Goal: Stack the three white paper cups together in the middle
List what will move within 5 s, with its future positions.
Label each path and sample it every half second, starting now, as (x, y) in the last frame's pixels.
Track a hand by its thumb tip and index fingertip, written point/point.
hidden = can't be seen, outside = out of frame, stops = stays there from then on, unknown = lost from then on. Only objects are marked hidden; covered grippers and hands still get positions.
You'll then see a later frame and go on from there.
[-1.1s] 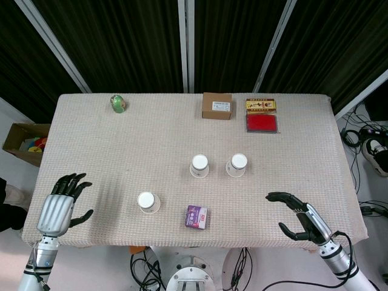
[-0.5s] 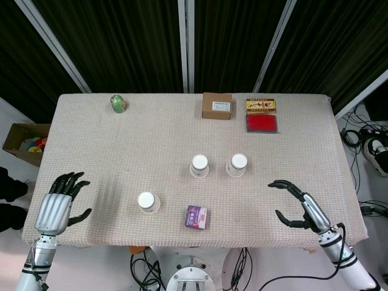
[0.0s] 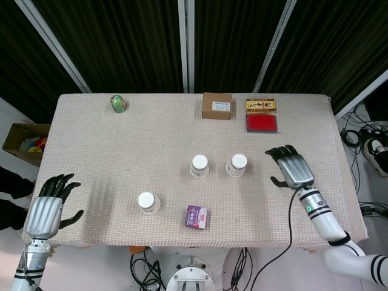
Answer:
white paper cup: (236, 165) (236, 165) (232, 162) (217, 153) (202, 160) (201, 165) (204, 168) stops
white paper cup: (149, 202) (149, 202) (149, 202) (149, 202) (149, 202) (149, 202) (149, 202) (149, 202) (149, 201) (159, 193) (191, 175)
left robot hand: (82, 211)/(81, 184) (80, 212)/(78, 184) (78, 212)/(75, 185) (76, 213)/(72, 185) (73, 214)/(69, 187) (77, 214)/(75, 186) (99, 214)/(104, 187) (128, 218)/(139, 192) (141, 210)/(151, 187) (152, 200)/(159, 181) (182, 180)/(192, 162)
right robot hand: (271, 178)/(265, 152) (246, 170)/(237, 149) (238, 167)/(230, 150) (225, 160)/(215, 141) (209, 165)/(197, 149) (210, 168)/(198, 149) (234, 169)/(222, 142) (273, 172)/(267, 140) (285, 176)/(282, 143) (295, 177)/(295, 144) (309, 183)/(311, 149)

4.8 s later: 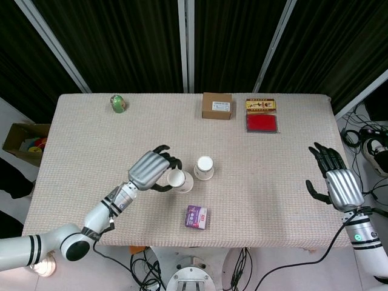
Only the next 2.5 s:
white paper cup: (180, 181) (207, 165) (203, 160) (204, 165) stops
left robot hand: (172, 187)/(181, 168) (199, 170)/(209, 152) (196, 164)/(206, 146) (191, 169)/(205, 140) (130, 170)/(138, 137) (68, 194)/(68, 162)
right robot hand: (307, 181)/(309, 147) (312, 186)/(315, 152) (318, 187)/(322, 153) (317, 189)/(322, 155) (319, 189)/(322, 157) (322, 193)/(324, 162)

